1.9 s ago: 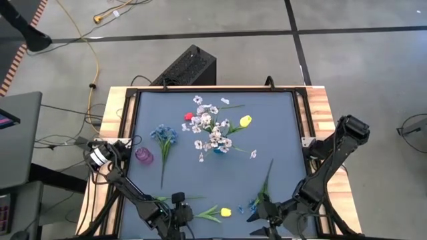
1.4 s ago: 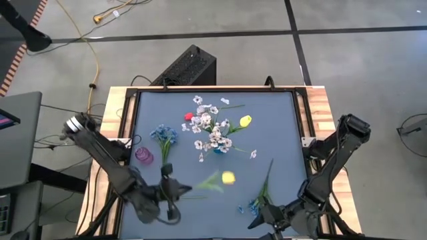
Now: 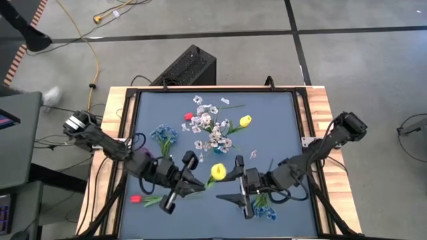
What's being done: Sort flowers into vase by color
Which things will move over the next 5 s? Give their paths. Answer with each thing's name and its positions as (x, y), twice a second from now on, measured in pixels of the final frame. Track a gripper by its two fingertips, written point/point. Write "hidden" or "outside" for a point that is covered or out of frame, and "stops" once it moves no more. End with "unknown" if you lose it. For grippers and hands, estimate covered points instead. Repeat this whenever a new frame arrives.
yellow tulip: (209, 182) (216, 168) (221, 157) (221, 158) (221, 159) (217, 162) (213, 165) (212, 162) (211, 159) (211, 159) (191, 158)
robot's left gripper: (205, 188)/(205, 188) (211, 175)/(211, 175) (214, 167)/(214, 167) (214, 165)/(214, 165) (214, 171)/(212, 176) (217, 178)/(216, 187) (217, 178)/(216, 187) (217, 174)/(216, 184) (217, 171)/(217, 179) (218, 174)/(218, 174) (206, 171)/(206, 171)
robot's right gripper: (216, 196)/(214, 181) (210, 182)/(210, 168) (208, 175)/(208, 163) (208, 169)/(208, 169) (210, 174)/(210, 174) (214, 184)/(214, 184) (217, 188)/(217, 188) (215, 184)/(215, 184) (214, 182)/(214, 182) (214, 184)/(214, 180) (217, 191)/(217, 184)

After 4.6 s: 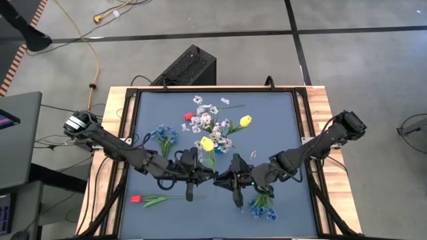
yellow tulip: (211, 159) (185, 157) (172, 145) (181, 130) (194, 128) (201, 129) (204, 130) (207, 130) stops
robot's left gripper: (218, 174)/(218, 174) (200, 170)/(200, 170) (181, 153)/(181, 153) (195, 140)/(196, 140) (210, 134)/(210, 134) (213, 129)/(213, 129) (215, 135)/(215, 135) (219, 140)/(219, 140) (219, 138)/(219, 141) (216, 135)/(217, 140) (195, 132)/(196, 136)
robot's right gripper: (214, 184)/(214, 180) (220, 192)/(219, 185) (227, 199)/(227, 192) (227, 198)/(227, 192) (227, 198)/(227, 193) (230, 203)/(229, 197) stops

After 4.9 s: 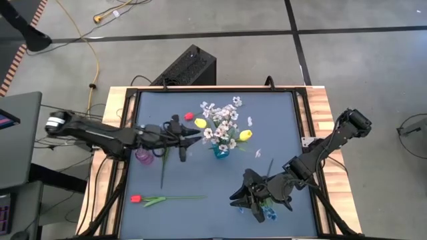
blue flower bunch: (262, 199) (262, 199) (262, 199) (262, 199) (262, 199) (262, 199) (262, 201) (244, 219) (231, 171) (221, 159) (212, 147)
robot's left gripper: (200, 132)/(201, 137) (177, 144)/(177, 148) (169, 167)/(169, 172) (168, 172)/(168, 177) (167, 173)/(167, 180) (171, 175)/(171, 184) (172, 178)/(172, 188) (174, 169)/(173, 179) (180, 178)/(176, 190) (195, 158)/(193, 171) (204, 152)/(203, 163)
robot's right gripper: (231, 205)/(231, 200) (231, 206)/(231, 201) (234, 210)/(233, 204) (266, 195)/(263, 189) (274, 186)/(267, 180) (271, 185)/(264, 178) (271, 185)/(267, 182) (261, 210)/(260, 210) (222, 184)/(222, 183) (212, 158)/(212, 158) (208, 157)/(208, 157)

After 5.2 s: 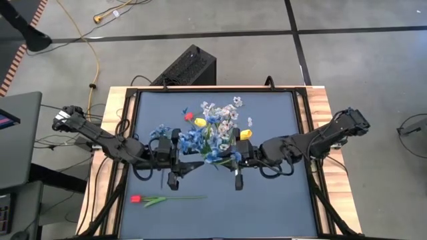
blue flower bunch: (208, 143) (197, 142) (197, 141) (186, 136) (160, 115) (144, 104) (143, 108) (142, 113) (142, 118) (147, 129) (149, 129)
robot's left gripper: (204, 149)/(203, 161) (205, 148)/(205, 159) (205, 150)/(205, 159) (204, 155)/(204, 155) (168, 127)/(168, 127) (147, 121)/(147, 121) (149, 131)/(149, 131) (144, 128)/(144, 128) (143, 131)/(143, 131) (149, 140)/(149, 140) (148, 140)/(148, 142)
robot's right gripper: (208, 157)/(208, 157) (200, 159)/(200, 158) (200, 158)/(200, 157) (200, 161)/(200, 154) (209, 186)/(207, 171) (210, 189)/(208, 174) (211, 190)/(209, 175) (211, 190)/(209, 176) (210, 188)/(208, 174) stops

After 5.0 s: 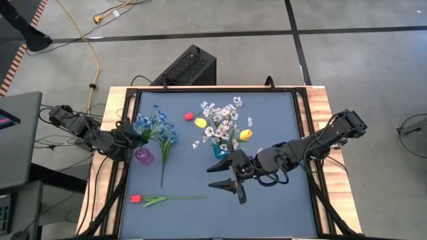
blue flower bunch: (149, 129) (146, 135) (143, 141) (141, 144) stops
red tulip: (160, 199) (160, 199) (160, 199) (160, 199) (160, 199) (160, 199) (163, 199) (176, 202) (177, 207) (177, 198) (160, 173)
robot's left gripper: (148, 140)/(148, 142) (139, 145)/(139, 150) (125, 157)/(125, 161) (126, 178)/(124, 182) (121, 203)/(118, 207) (122, 203)/(119, 208) (121, 203)/(118, 208) (132, 204)/(129, 209) (147, 195)/(143, 201) (156, 179)/(154, 186) (169, 171)/(168, 180)
robot's right gripper: (209, 185)/(207, 171) (209, 186)/(208, 172) (214, 197)/(211, 183) (218, 223)/(215, 209) (195, 214)/(196, 201) (182, 204)/(183, 193) (193, 197)/(193, 195) (206, 200)/(206, 200) (213, 206)/(213, 206) (213, 201)/(213, 201) (194, 177)/(194, 177)

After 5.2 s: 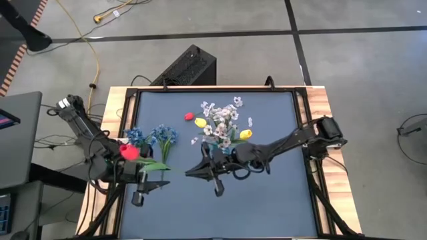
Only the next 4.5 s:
red tulip: (151, 162) (146, 162) (145, 161) (143, 159) (139, 156) (132, 147) (119, 130) (121, 115) (123, 100) (133, 87)
robot's left gripper: (171, 169)/(170, 181) (170, 163)/(169, 175) (169, 163)/(168, 170) (168, 165)/(168, 166) (150, 173)/(150, 173) (139, 164)/(139, 164) (135, 146)/(135, 146) (132, 100)/(132, 100) (140, 103)/(140, 103) (155, 101)/(155, 101)
robot's right gripper: (186, 175)/(186, 174) (182, 174)/(182, 173) (182, 174)/(182, 174) (183, 177)/(182, 172) (188, 190)/(183, 179) (188, 190)/(183, 180) (187, 189)/(183, 179) (187, 188)/(183, 178) (188, 192)/(184, 182) (191, 200)/(186, 190)

